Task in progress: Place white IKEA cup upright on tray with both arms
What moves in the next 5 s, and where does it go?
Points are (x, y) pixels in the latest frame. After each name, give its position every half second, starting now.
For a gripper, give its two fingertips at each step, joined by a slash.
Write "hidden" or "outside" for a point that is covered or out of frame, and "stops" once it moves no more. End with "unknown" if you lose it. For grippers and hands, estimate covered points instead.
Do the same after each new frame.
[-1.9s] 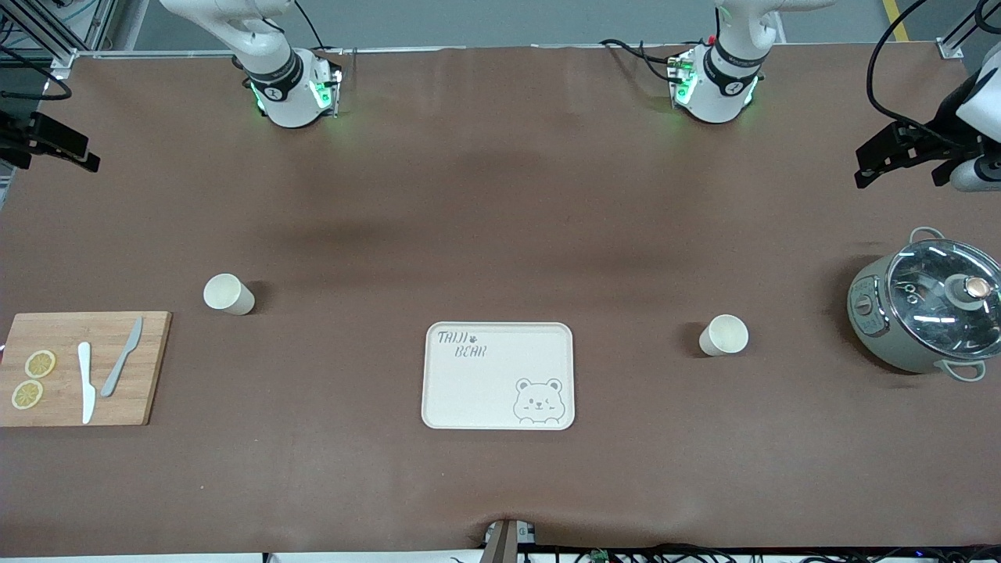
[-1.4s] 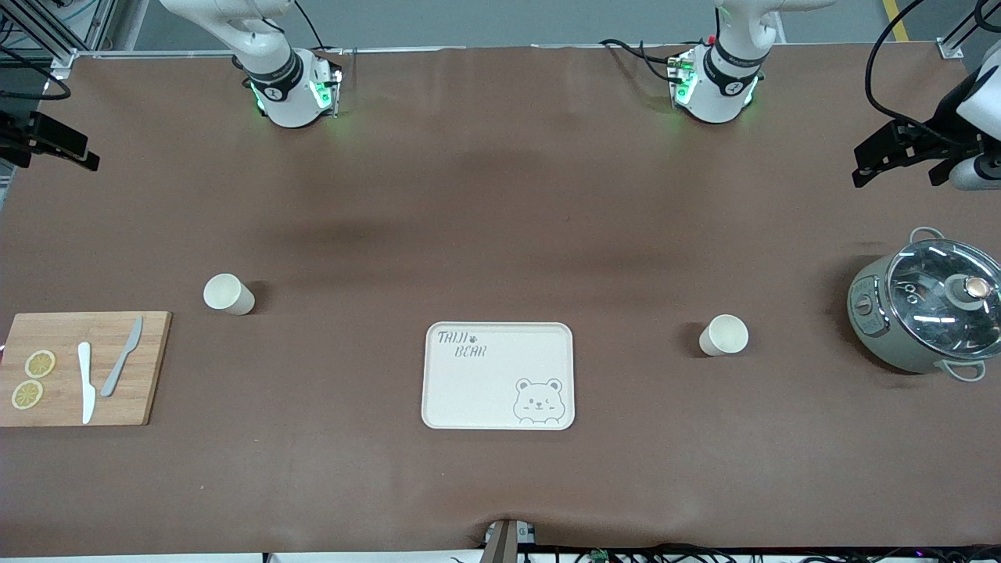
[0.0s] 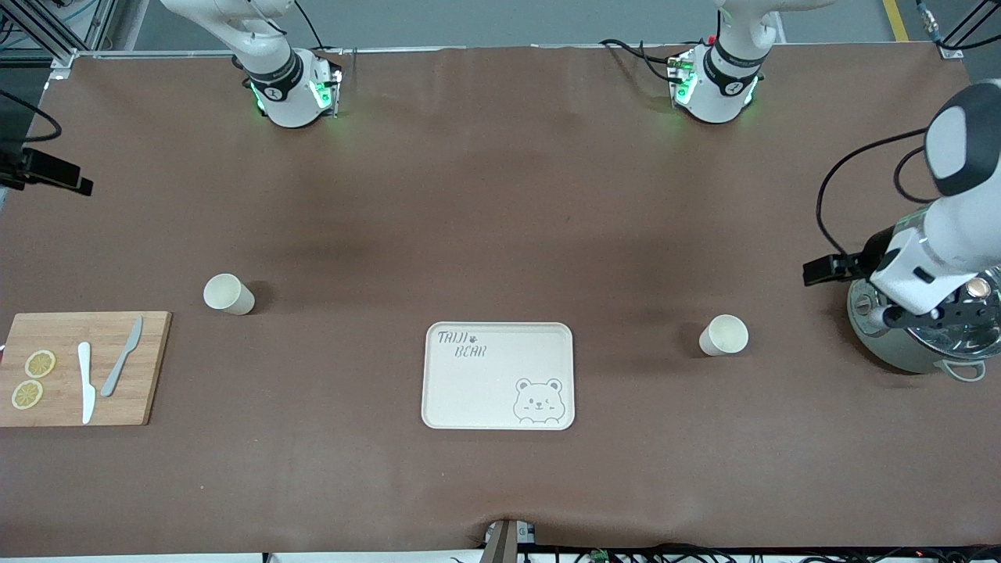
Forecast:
white cup: (724, 335) (724, 335) (724, 335) (724, 335) (724, 335) (724, 335) (726, 336) (716, 339) (690, 345) (635, 355) (595, 360)
robot's left gripper: (807, 281)/(863, 277) (755, 322)/(803, 317) (728, 330)/(773, 323) (727, 328)/(768, 321) (735, 328)/(758, 323) (734, 333)/(753, 329) (739, 334)/(741, 334) (738, 337)/(739, 337) (708, 343)/(710, 343) (645, 350)/(646, 349) (596, 356)/(597, 356)
robot's right gripper: (28, 184)/(90, 189) (57, 219)/(115, 223) (87, 243)/(139, 250) (117, 266)/(161, 276) (160, 285)/(201, 291) (188, 287)/(224, 291) (211, 291)/(217, 292) (213, 293)/(214, 293) (206, 291)/(207, 291) (187, 286)/(188, 287) (207, 291)/(208, 291)

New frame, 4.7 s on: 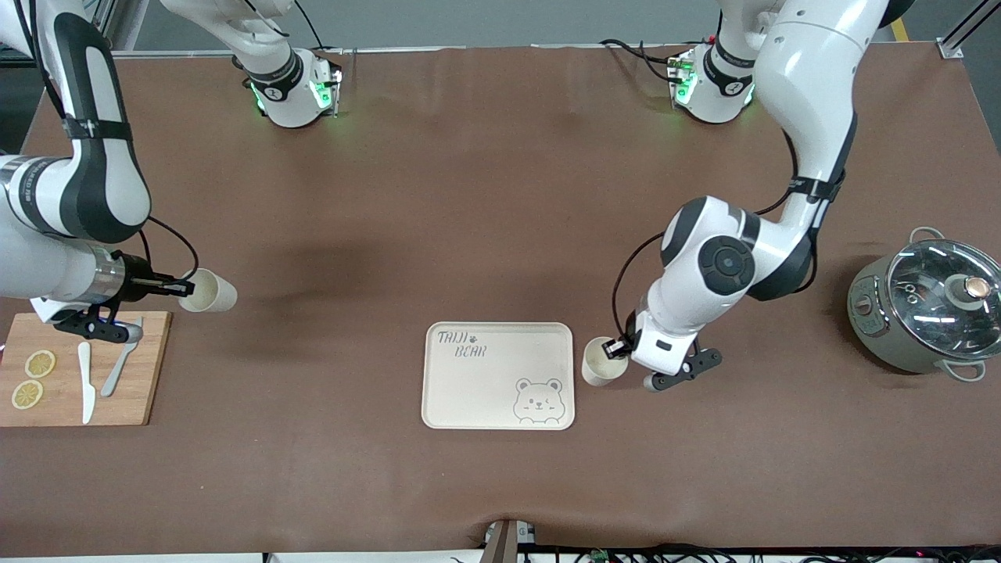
white cup: (208, 291) (259, 295) (309, 299) (360, 303) (410, 316) (429, 332) (447, 348) stops
white cup: (604, 361) (586, 359) (569, 357) (554, 355) stops
robot's left gripper: (617, 354)/(618, 354) (577, 353)/(578, 352) (562, 346)/(564, 345) (556, 358)/(573, 347) (578, 385)/(614, 358) (638, 391)/(678, 364) (766, 373)/(812, 349) (841, 317)/(896, 300) (865, 246)/(928, 235) (864, 211)/(933, 207) (861, 196)/(929, 195)
robot's right gripper: (189, 288)/(191, 288) (234, 288)/(236, 289) (292, 289)/(293, 290) (343, 290)/(344, 291) (397, 302)/(398, 303) (427, 327)/(428, 328) (439, 338)/(440, 339) (435, 336)/(442, 343) (422, 328)/(444, 351) (357, 309)/(388, 347) (257, 272)/(302, 304)

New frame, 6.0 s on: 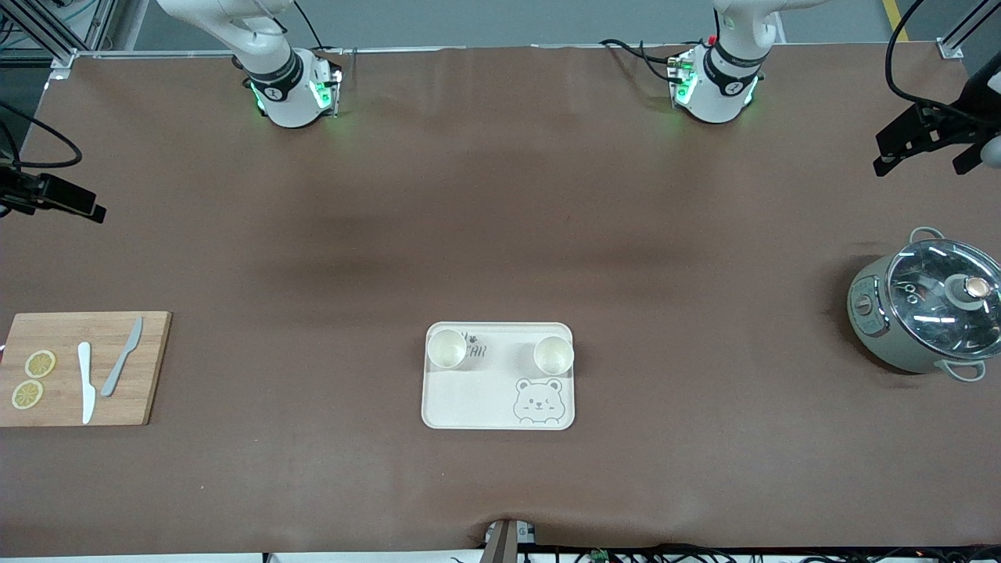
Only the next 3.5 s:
robot's right gripper: (38, 209)/(101, 216) (45, 201)/(110, 205) (36, 189)/(98, 194) (26, 188)/(90, 193) stops

